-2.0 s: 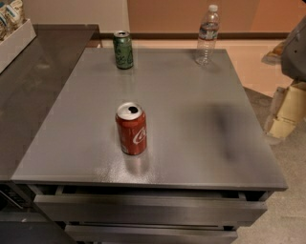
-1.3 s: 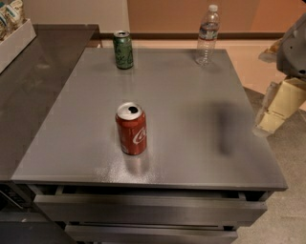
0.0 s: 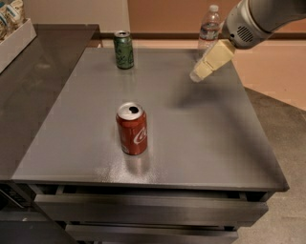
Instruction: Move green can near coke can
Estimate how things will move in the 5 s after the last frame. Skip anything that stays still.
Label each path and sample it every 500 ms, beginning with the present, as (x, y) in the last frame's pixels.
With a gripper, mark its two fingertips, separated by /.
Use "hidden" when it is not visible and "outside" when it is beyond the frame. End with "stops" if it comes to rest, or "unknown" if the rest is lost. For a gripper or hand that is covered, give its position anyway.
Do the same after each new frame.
robot gripper with beige fingers: (194, 78)/(219, 30) (172, 63)/(197, 21) (151, 55)/(175, 17) (134, 50)/(156, 17) (127, 48)/(143, 21) (122, 50)/(136, 29) (118, 51)/(130, 33) (116, 53)/(126, 36) (112, 55)/(123, 38) (111, 56)/(121, 38) (110, 57)/(120, 39)

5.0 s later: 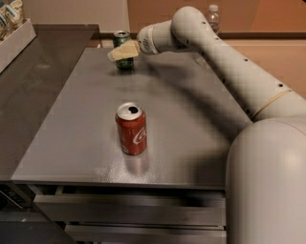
green soda can: (123, 50) (123, 50) (123, 50) (123, 50) (124, 49) (124, 48) (125, 47) (129, 47) (135, 58) (141, 70) (144, 75)
robot gripper with beige fingers: (110, 57)/(120, 39) (109, 56)/(119, 40) (108, 55)/(117, 41) (108, 54)/(116, 41) (111, 51)/(116, 42) (113, 48)/(117, 42) (113, 47)/(118, 41) (117, 48)/(121, 40) (123, 59)/(127, 50) (128, 71)/(132, 61) (131, 77)/(135, 65)

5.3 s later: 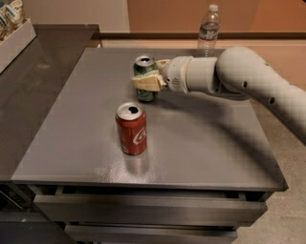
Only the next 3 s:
green soda can: (146, 78) (147, 79) (148, 81) (148, 89) (149, 95) (151, 98) (154, 102)
red Coca-Cola can: (131, 129) (131, 129) (131, 129) (131, 129) (131, 129) (131, 129) (130, 139)
robot gripper with beige fingers: (133, 81)/(137, 68) (134, 82)/(138, 68) (135, 85)/(139, 70) (136, 93)/(139, 78) (137, 99)/(141, 83) (137, 103)/(142, 86) (141, 121)/(162, 77)

